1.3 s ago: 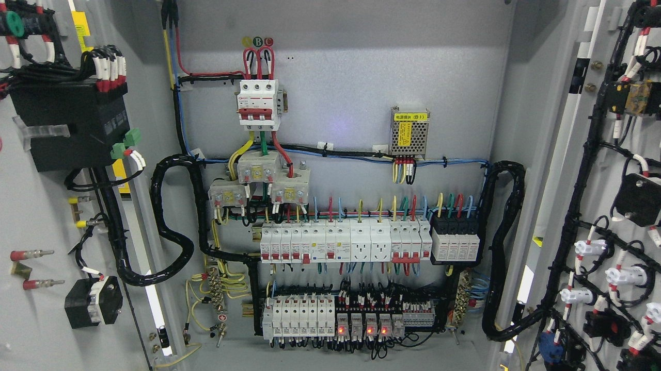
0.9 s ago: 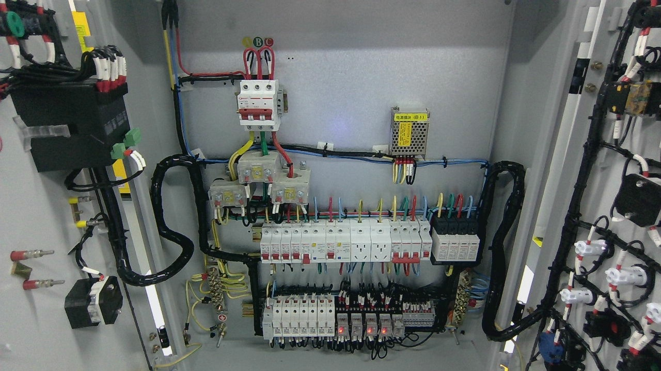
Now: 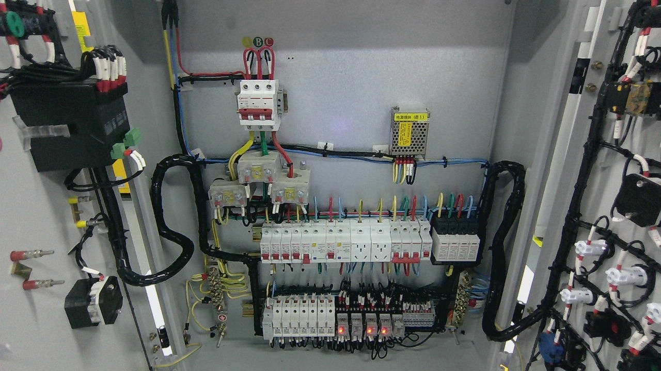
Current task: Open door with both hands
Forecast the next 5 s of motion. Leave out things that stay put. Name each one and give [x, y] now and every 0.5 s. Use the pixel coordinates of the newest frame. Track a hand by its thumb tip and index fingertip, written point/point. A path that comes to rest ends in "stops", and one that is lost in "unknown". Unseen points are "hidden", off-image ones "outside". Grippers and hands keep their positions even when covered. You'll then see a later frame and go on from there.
grey cabinet door with black meter: [64, 204] [63, 204] [62, 205] [60, 206] [58, 207] [56, 208] [55, 210] [53, 213] [52, 215] stops
right robot hand: outside outside outside [613, 370]/[600, 359] [637, 370]/[627, 360] outside outside outside outside outside outside

